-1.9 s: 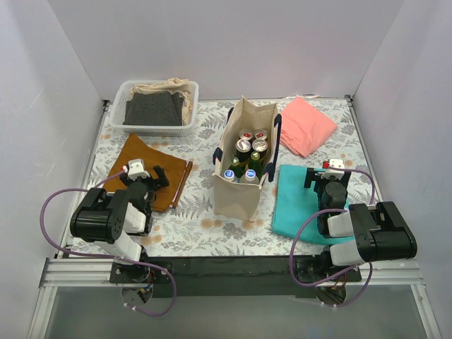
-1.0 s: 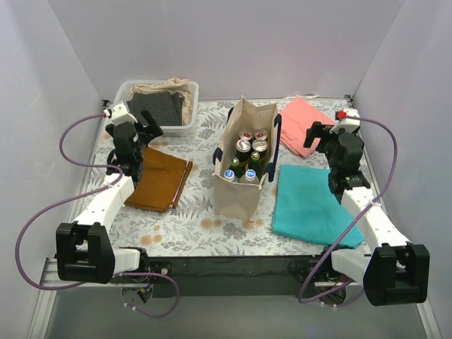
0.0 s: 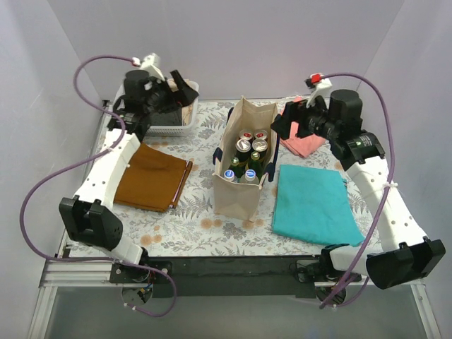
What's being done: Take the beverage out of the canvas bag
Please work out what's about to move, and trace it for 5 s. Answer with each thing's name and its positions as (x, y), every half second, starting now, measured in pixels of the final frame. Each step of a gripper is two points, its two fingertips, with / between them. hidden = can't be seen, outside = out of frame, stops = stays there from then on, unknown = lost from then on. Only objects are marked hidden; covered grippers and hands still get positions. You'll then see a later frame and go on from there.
robot's left gripper: (181, 99)/(199, 94) (205, 120)/(225, 118) (198, 147)/(218, 145) (205, 165)/(223, 164) (213, 180)/(229, 181) (218, 192)/(233, 194) (209, 181)/(225, 182) (193, 171)/(210, 173) (222, 136)/(241, 138) (234, 152)/(250, 156) (226, 169)/(241, 173)
robot's right gripper: (272, 124)/(294, 118) (267, 142)/(289, 133) (268, 162)/(288, 152) (268, 167)/(289, 157) (271, 162)/(293, 153) (271, 159)/(294, 151) (257, 151)/(278, 145) (248, 180)/(267, 171) (250, 198)/(269, 189) (267, 176)/(292, 167) (280, 165)/(309, 159)

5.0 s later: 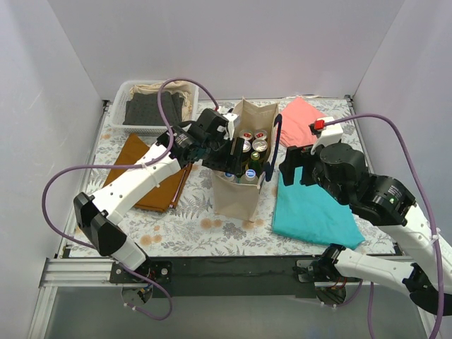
water bottle with blue label: (230, 189) hidden hidden hidden hidden hidden (230, 184) (230, 180) hidden hidden hidden
robot's left gripper: (226, 169)/(241, 173) (227, 173)/(242, 178) (224, 174)/(239, 178) (227, 178)/(238, 182) (228, 180)/(234, 182) (228, 179)/(235, 182) (228, 172)/(235, 174) (229, 165)/(236, 167) (227, 172)/(234, 174) (227, 173)/(235, 175) (227, 173)/(239, 176)

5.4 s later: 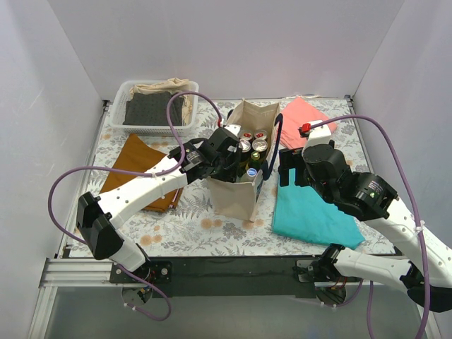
water bottle with blue label: hidden (231, 181) (232, 174) (234, 162) (234, 143) (219, 116) (209, 112) (201, 117) (198, 127) (198, 134) (198, 136)
robot's left gripper: (229, 175)/(236, 177) (228, 175)/(234, 177) (230, 160)/(236, 162) (233, 142)/(240, 144) (232, 123)/(239, 125) (213, 87)/(221, 88) (203, 78)/(212, 79) (181, 82)/(188, 82) (194, 105)/(200, 105) (194, 111)/(200, 112) (192, 108)/(198, 109)

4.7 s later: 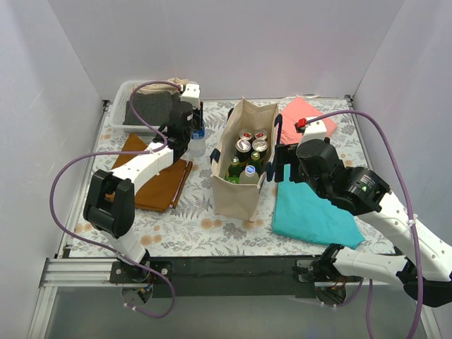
robot's left gripper: (194, 113)/(199, 113) (193, 111)/(199, 111) (193, 113)/(199, 113) (192, 114)/(205, 114) (193, 111)/(209, 113) (208, 116)/(223, 120) (226, 138)/(239, 144) (243, 148)/(254, 155) (243, 161)/(258, 171) (242, 168)/(258, 178) (245, 171)/(256, 178)
robot's right gripper: (275, 165)/(304, 160) (274, 166)/(303, 162) (274, 168)/(303, 163) (277, 167)/(306, 163) (265, 166)/(292, 160) (260, 179)/(278, 174) (259, 186)/(276, 180) (259, 186)/(277, 179) (261, 185)/(280, 178) stops

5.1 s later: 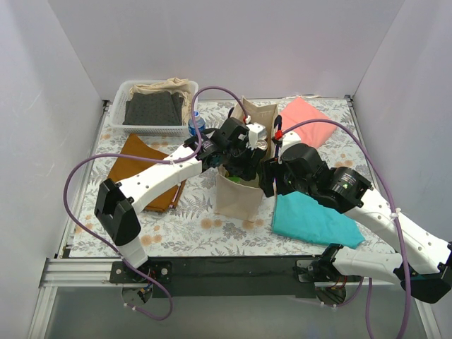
clear unlabeled bottle with blue cap: (249, 186) (249, 186) (249, 184) (249, 181) (249, 178) (249, 173) (249, 163) (246, 154) (246, 145) (243, 136) (229, 131)
robot's left gripper: (246, 172)/(256, 178) (247, 170)/(253, 173) (248, 169)/(253, 172) (249, 166)/(254, 169) (248, 163)/(254, 166) (250, 156)/(255, 160) (247, 146)/(253, 149) (242, 134)/(248, 137) (241, 123)/(248, 127) (237, 113)/(244, 116) (223, 103)/(231, 105)
robot's right gripper: (261, 184)/(280, 178) (261, 183)/(281, 177) (263, 182)/(283, 176) (264, 182)/(284, 176) (265, 181)/(285, 175) (266, 180)/(287, 175) (271, 178)/(292, 173) (271, 177)/(293, 173) (273, 179)/(295, 174) stops

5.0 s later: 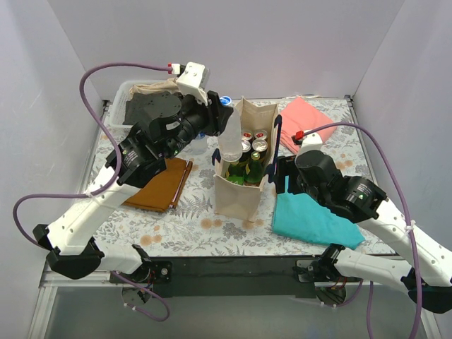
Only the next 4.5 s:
clear unlabeled bottle with blue cap: (230, 131) (218, 127) (207, 123) (203, 121) (210, 122) (215, 127) (217, 131) stops
robot's left gripper: (225, 104)/(232, 107) (213, 97)/(221, 99) (204, 97)/(213, 99) (190, 90)/(199, 91) (208, 99)/(215, 100) (213, 104)/(220, 105) (219, 109)/(225, 110) (217, 111)/(223, 112) stops

